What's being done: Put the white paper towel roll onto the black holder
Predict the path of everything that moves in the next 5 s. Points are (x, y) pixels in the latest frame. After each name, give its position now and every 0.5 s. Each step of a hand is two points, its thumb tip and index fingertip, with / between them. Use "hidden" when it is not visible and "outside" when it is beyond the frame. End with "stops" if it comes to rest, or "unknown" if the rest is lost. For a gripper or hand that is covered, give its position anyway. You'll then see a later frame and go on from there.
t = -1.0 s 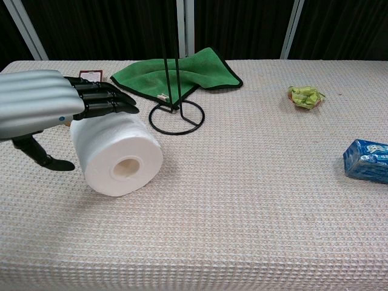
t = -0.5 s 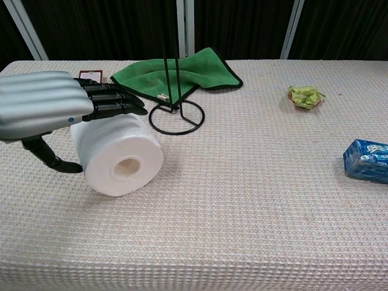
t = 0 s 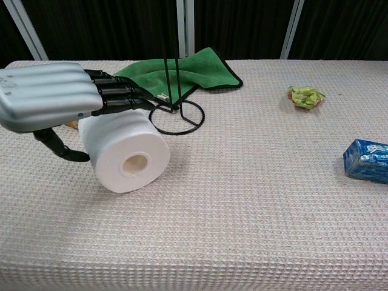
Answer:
white paper towel roll: (123, 146) (119, 149) (121, 149) (118, 121) hidden hidden hidden hidden (161, 0) (162, 0) (169, 16)
five-fingered robot hand: (89, 158)/(155, 108) (87, 162)/(158, 129) (90, 166)/(159, 133) (91, 146)/(154, 92) outside outside outside outside outside outside (173, 16)/(182, 0)

